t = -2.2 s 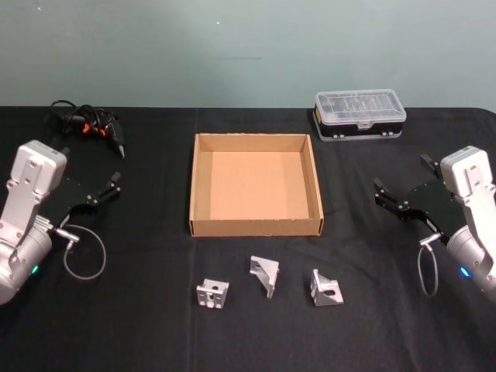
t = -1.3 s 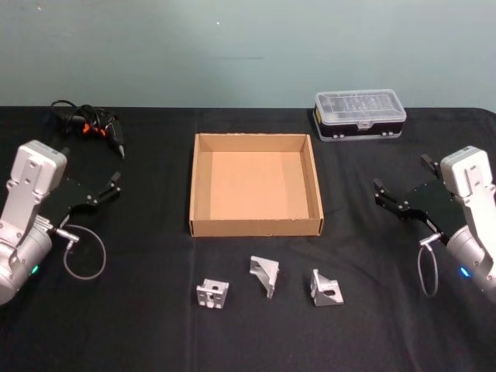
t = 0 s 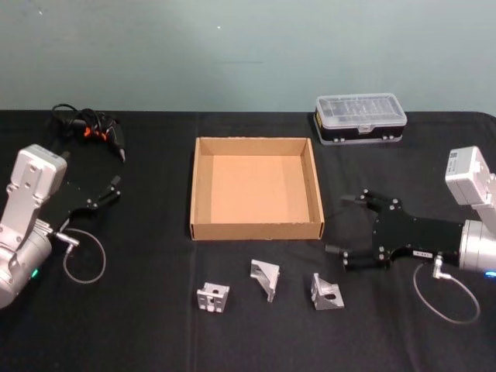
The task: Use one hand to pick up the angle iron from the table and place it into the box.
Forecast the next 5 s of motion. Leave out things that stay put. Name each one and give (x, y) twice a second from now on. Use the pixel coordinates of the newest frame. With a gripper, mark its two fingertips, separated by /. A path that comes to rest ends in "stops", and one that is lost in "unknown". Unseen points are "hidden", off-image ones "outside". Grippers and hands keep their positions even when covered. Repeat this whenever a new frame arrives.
silver angle bracket: (326, 289) (326, 289) (326, 289) (326, 289) (326, 288) (324, 288) (324, 288) (313, 267) (299, 231) (285, 169) (277, 152)
robot's right gripper: (330, 246)/(345, 198) (329, 303)/(326, 250) (321, 310)/(316, 261) (315, 312)/(310, 265) (315, 310)/(311, 264) (313, 304)/(310, 269) (312, 297)/(311, 276) (310, 297)/(307, 275) (289, 241)/(289, 221) (270, 172)/(279, 158) (262, 151)/(273, 139)

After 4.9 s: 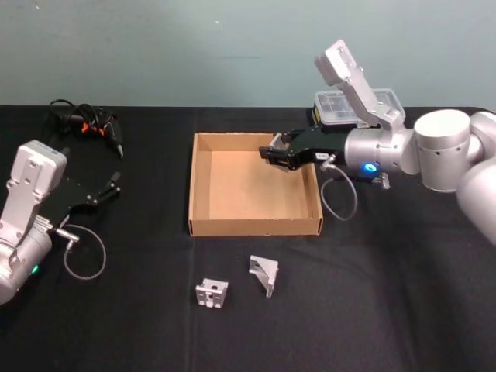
silver angle bracket: (280, 153) (267, 151) (268, 161) (269, 171) (269, 177) stops
robot's right gripper: (264, 153)/(276, 141) (253, 152)/(265, 142) (252, 167)/(264, 156) (248, 169)/(267, 152) (245, 173)/(271, 149) (247, 172)/(274, 146) (249, 222)/(273, 188) (252, 266)/(271, 226) (260, 289)/(278, 249) (261, 294)/(278, 254) (254, 293)/(271, 253)

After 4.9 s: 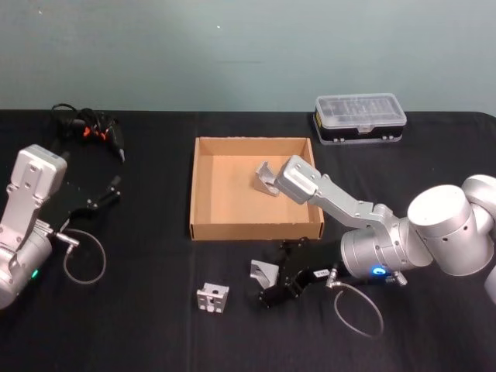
silver angle bracket: (265, 276) (265, 274) (263, 264) (257, 234) (248, 185) (242, 179) (242, 183) (250, 202) stops
robot's right gripper: (254, 293)/(270, 253) (255, 289)/(268, 256) (257, 282)/(266, 261) (250, 250)/(259, 229) (239, 193)/(249, 173) (233, 187)/(243, 170) (233, 190)/(243, 173) (231, 192)/(244, 171) (229, 197)/(248, 166) (229, 197)/(248, 165) (217, 196)/(236, 160)

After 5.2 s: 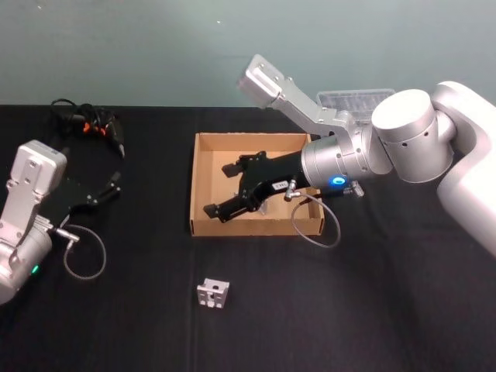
silver angle bracket: (212, 295) (212, 295) (212, 295) (212, 295) (212, 295) (212, 295) (212, 295) (212, 290) (205, 276) (199, 226) (217, 188)
robot's right gripper: (211, 211)/(228, 173) (202, 271)/(208, 227) (208, 303)/(209, 259) (214, 313)/(213, 270) (209, 310)/(209, 268) (207, 311)/(208, 269) (207, 303)/(207, 276) (208, 292)/(208, 285) (206, 284)/(206, 280) (191, 222)/(191, 218) (215, 187)/(216, 184)

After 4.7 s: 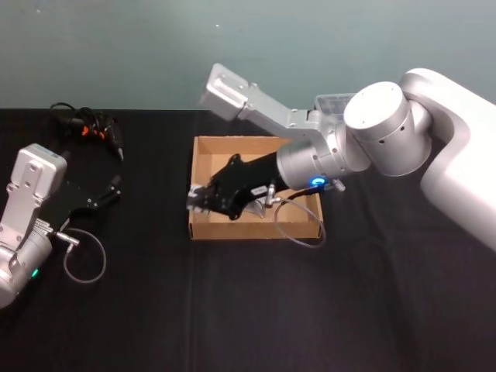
silver angle bracket: (200, 199) (225, 181) (236, 169) (235, 169) (223, 173) (218, 173) stops
robot's right gripper: (198, 200)/(199, 196) (223, 180)/(225, 177) (231, 169)/(233, 166) (232, 167)/(234, 164) (228, 173)/(235, 160) (223, 182)/(239, 152) (227, 174)/(250, 139) (248, 176)/(283, 148) (266, 185)/(303, 163) stops

